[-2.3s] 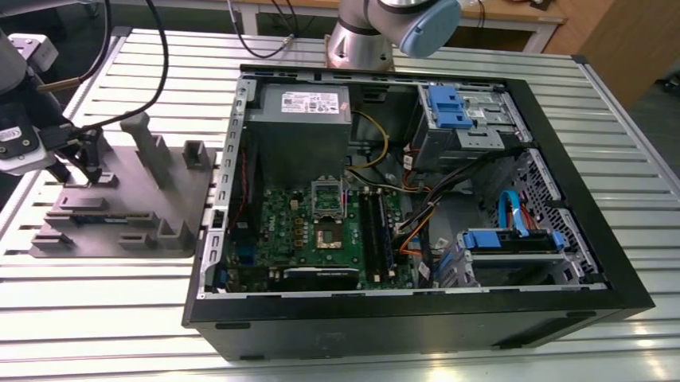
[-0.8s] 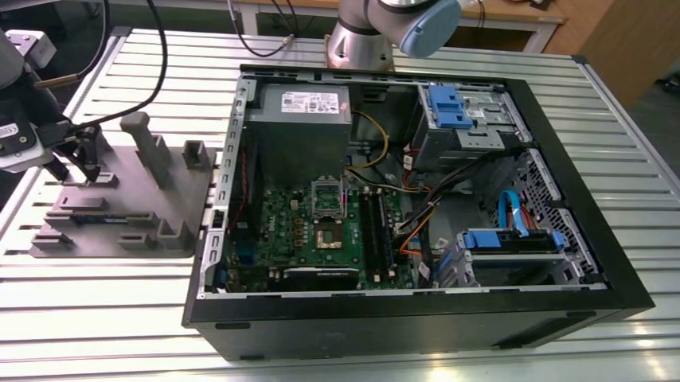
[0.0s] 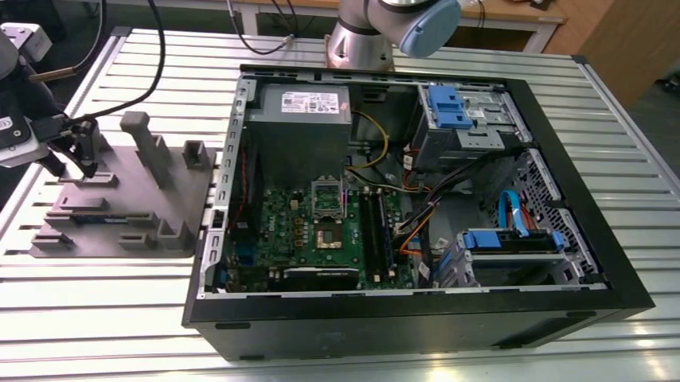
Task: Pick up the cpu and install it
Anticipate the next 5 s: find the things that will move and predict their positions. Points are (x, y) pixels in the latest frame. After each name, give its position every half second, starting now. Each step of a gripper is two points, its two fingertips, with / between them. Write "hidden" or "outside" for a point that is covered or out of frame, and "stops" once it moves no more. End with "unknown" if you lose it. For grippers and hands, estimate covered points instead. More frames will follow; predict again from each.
square silver CPU chip: (73, 174) (73, 173) (73, 173) (72, 172) (71, 170) (69, 169) (68, 167) (66, 165) stops
gripper: (97, 182)/(70, 182) (97, 181)/(70, 181) (97, 181)/(70, 181) (96, 180)/(69, 181) (96, 180)/(69, 180) (94, 177)/(66, 177) (92, 175)/(64, 175) (91, 173)/(63, 173) stops

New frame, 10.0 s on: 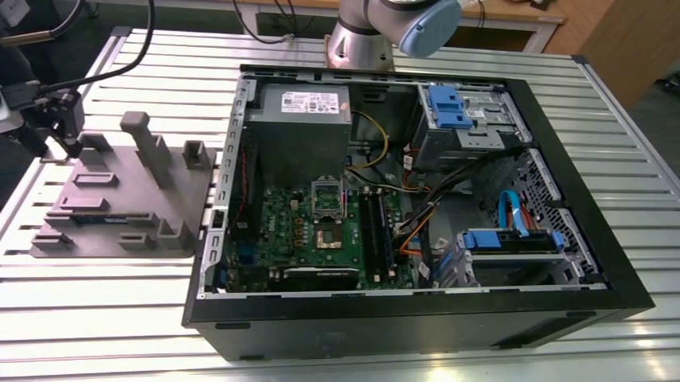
square silver CPU chip: (56, 153) (56, 152) (54, 151) (53, 149) (52, 148) (51, 147) (50, 146) (49, 145) (48, 143) (46, 141) (42, 137)
gripper: (82, 163)/(53, 163) (81, 162)/(52, 162) (80, 161)/(51, 161) (79, 159)/(49, 159) (78, 158)/(49, 158) (77, 157)/(48, 157) (76, 156)/(47, 156) (76, 155)/(46, 155) (74, 154)/(44, 153) (72, 151)/(42, 151) (70, 148)/(39, 148)

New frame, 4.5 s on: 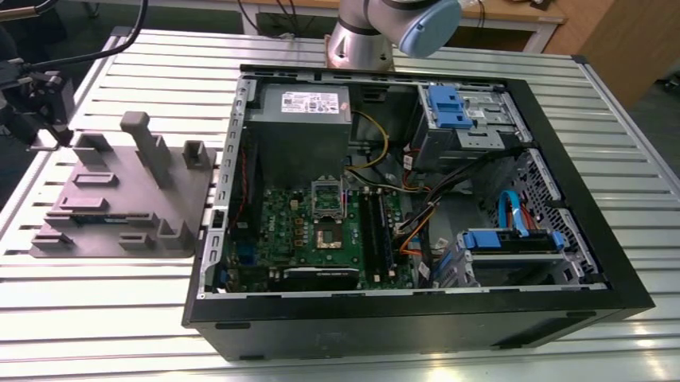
square silver CPU chip: (46, 141) (42, 137) (37, 133) (33, 127) (27, 120) (21, 113) (15, 105) (11, 100) (7, 95) stops
gripper: (72, 151)/(42, 151) (70, 148)/(39, 148) (66, 144)/(35, 143) (62, 138)/(30, 138) (57, 132)/(24, 132) (51, 125)/(18, 125) (45, 118)/(12, 118) (40, 112)/(6, 112) (36, 106)/(1, 106) stops

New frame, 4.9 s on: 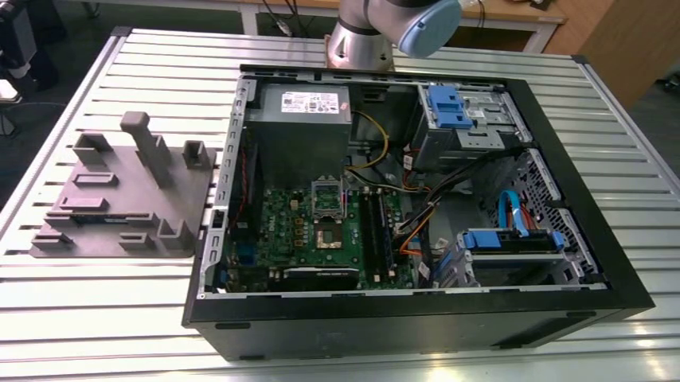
square silver CPU chip: (4, 92) (5, 92) (14, 92) (28, 92) (36, 92) (45, 92) (51, 93) (57, 93) (63, 93) (69, 93) (84, 94)
gripper: (35, 105)/outside (35, 105)/outside (42, 105)/(7, 105) (58, 105)/(23, 105) (72, 105)/(37, 105) (73, 105)/(39, 105) (74, 105)/(39, 105) (74, 105)/(40, 105) (77, 105)/(42, 105) (91, 105)/(56, 105) (110, 105)/(76, 105)

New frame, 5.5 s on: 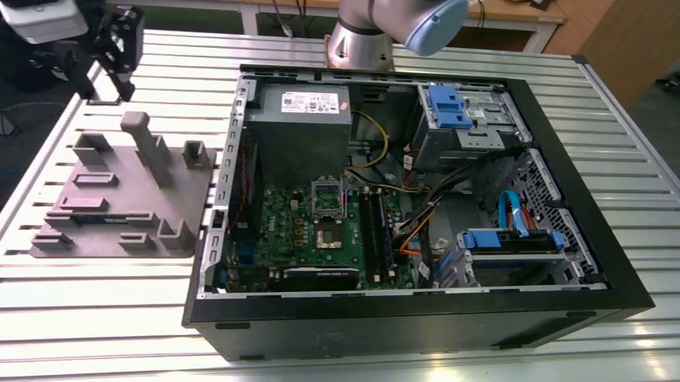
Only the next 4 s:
square silver CPU chip: (105, 94) (126, 95) (147, 96) (168, 96) (188, 97) (207, 98) (223, 99) (239, 100) (257, 101)
gripper: (131, 106)/(97, 105) (151, 106)/(118, 105) (171, 106)/(138, 105) (191, 106)/(158, 106) (212, 106)/(179, 106) (231, 106)/(199, 106) (249, 107)/(217, 106) (259, 108)/(227, 108) (276, 109)/(244, 109)

